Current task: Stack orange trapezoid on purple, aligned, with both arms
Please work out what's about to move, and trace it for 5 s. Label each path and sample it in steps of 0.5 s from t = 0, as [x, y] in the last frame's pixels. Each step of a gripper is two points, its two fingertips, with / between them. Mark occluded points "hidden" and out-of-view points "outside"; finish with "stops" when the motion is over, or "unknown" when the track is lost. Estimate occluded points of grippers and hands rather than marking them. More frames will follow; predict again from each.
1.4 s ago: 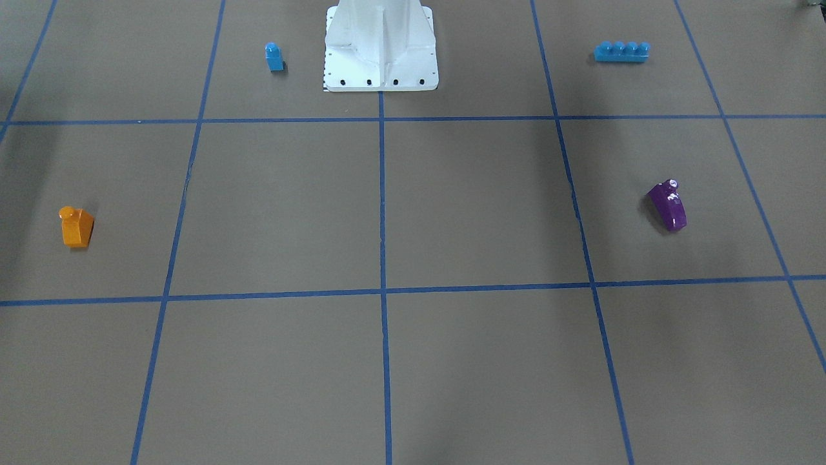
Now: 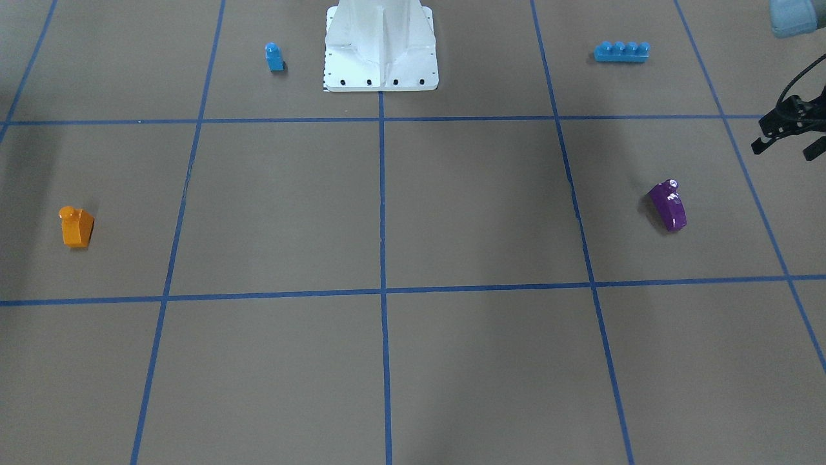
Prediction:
purple trapezoid block: [669, 205] [669, 205] [669, 205] [664, 205] [649, 203] [599, 207] [487, 221] [389, 236] [379, 246] stops
robot's left gripper: [805, 159]/[757, 153] [730, 174]/[687, 178] [696, 193]/[658, 200] [680, 198]/[646, 204] [658, 194]/[644, 196] [609, 202]/[593, 201] [486, 211]/[469, 208] [399, 228]/[382, 224] [388, 242]/[372, 238] [389, 243]/[363, 236] [410, 258]/[363, 248]

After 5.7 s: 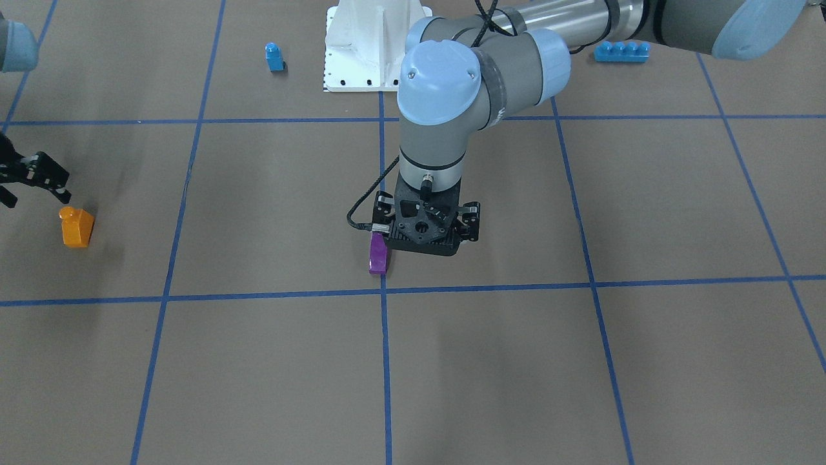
orange trapezoid block: [76, 227] [77, 227] [77, 227] [86, 232] [112, 241] [187, 251] [299, 230] [342, 226] [359, 230] [375, 234] [376, 232]
robot's left gripper: [450, 248]/[395, 240] [469, 238]/[413, 229] [472, 237]/[416, 229] [476, 237]/[420, 229] [518, 238]/[461, 229] [616, 239]/[558, 229] [701, 233]/[641, 222] [729, 218]/[670, 208] stops
robot's right gripper: [69, 201]/[19, 205] [102, 212]/[55, 215] [102, 218]/[62, 220] [97, 221]/[79, 223] [125, 234]/[107, 236] [206, 240]/[186, 241] [321, 219]/[302, 218] [373, 216]/[355, 215] [382, 222]/[364, 220] [387, 228]/[370, 226] [386, 228]/[369, 225]

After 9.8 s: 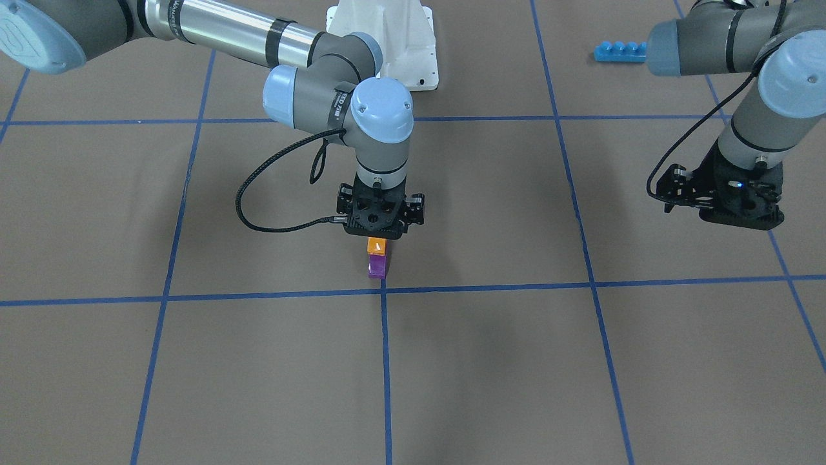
robot's left gripper: [726, 219]/[668, 210] [730, 218]/[671, 208] [806, 207]/[745, 192] outside outside outside outside outside stops
robot's right gripper: [403, 231]/[358, 225] [388, 238]/[337, 233] [233, 251]/[173, 252] [16, 250]/outside outside outside outside outside outside stops

